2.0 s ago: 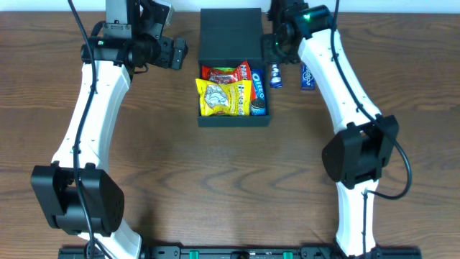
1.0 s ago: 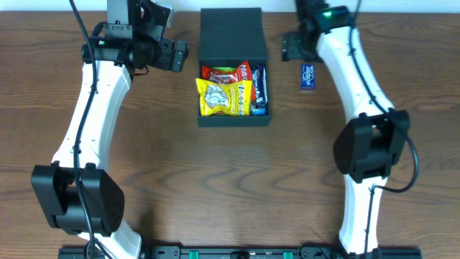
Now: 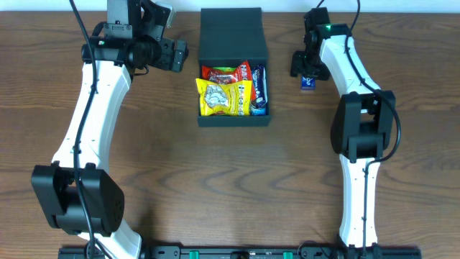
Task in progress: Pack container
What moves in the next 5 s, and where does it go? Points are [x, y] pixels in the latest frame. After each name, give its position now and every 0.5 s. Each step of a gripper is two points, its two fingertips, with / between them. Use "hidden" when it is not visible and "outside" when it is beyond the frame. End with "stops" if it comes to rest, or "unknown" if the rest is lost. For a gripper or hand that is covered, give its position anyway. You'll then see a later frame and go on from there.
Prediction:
blue Eclipse gum pack: [308, 76] [305, 72] [278, 60] [251, 73] [249, 84] stops
left gripper: [180, 70]/[187, 49] [180, 69]/[187, 48] [180, 68]/[187, 47] [178, 67]/[185, 46] [170, 61]/[176, 39] [175, 51]/[180, 36] [183, 40]/[186, 33] [193, 50]/[194, 47] [195, 44]/[196, 38] [194, 34]/[194, 23] [191, 32]/[191, 18]
right gripper: [296, 75]/[318, 77] [296, 70]/[314, 71] [270, 58]/[287, 59] [246, 63]/[263, 64] [263, 50]/[280, 53] [277, 46]/[290, 51] [289, 44]/[298, 51] [267, 48]/[272, 55] [267, 38]/[269, 46] [272, 27]/[272, 40] [278, 36]/[278, 48]

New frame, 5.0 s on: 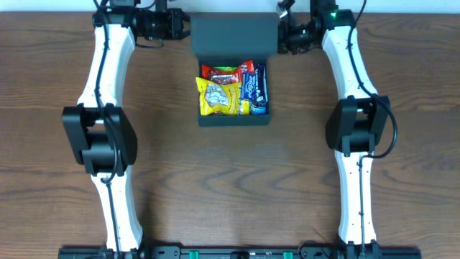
dark green box with hinged lid: [234, 68] [234, 84] [234, 95] [234, 95] [234, 98] [234, 98] [234, 94] [235, 95] [235, 95] [235, 93] [234, 91]
left gripper: [191, 32]/[191, 18] [194, 50]/[196, 41] [200, 70]/[203, 65] [216, 95]/[220, 91] [218, 101]/[223, 97] [218, 102]/[223, 98] [218, 104]/[223, 99] [217, 105]/[222, 100] [217, 105]/[222, 101] [217, 106]/[222, 101] [211, 102]/[219, 95]
right gripper: [278, 37]/[278, 49] [281, 48]/[284, 54] [290, 58]/[296, 60] [318, 64]/[323, 68] [261, 117]/[266, 121] [248, 137]/[253, 140] [243, 137]/[248, 141] [225, 142]/[231, 148] [230, 136]/[237, 139] [234, 131]/[243, 132] [252, 134]/[261, 123]

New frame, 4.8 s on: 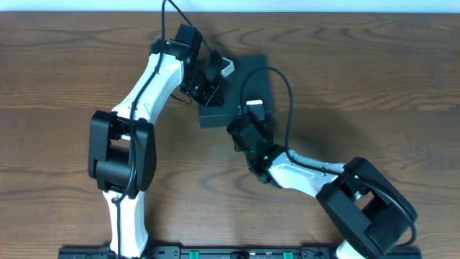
left gripper: [217, 106]/[222, 101] [204, 99]/[215, 89] [188, 129]/[206, 111] [195, 147]/[211, 134] [175, 177]/[189, 154] [141, 212]/[154, 171] [157, 203]/[167, 169] [167, 195]/[176, 166] stops
right gripper: [234, 128]/[243, 129] [272, 140]/[282, 115] [284, 149]/[328, 134] [279, 168]/[319, 155] [279, 180]/[318, 167] [282, 187]/[321, 173] stops

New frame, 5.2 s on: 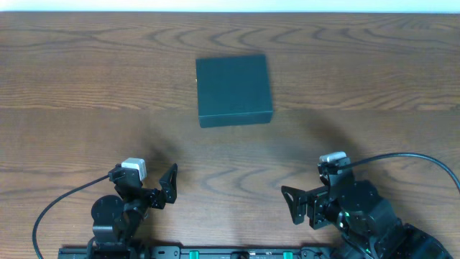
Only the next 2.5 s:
right gripper: [282, 187]/[321, 173] [282, 187]/[321, 173] [290, 176]/[321, 168] [293, 183]/[321, 178] stops

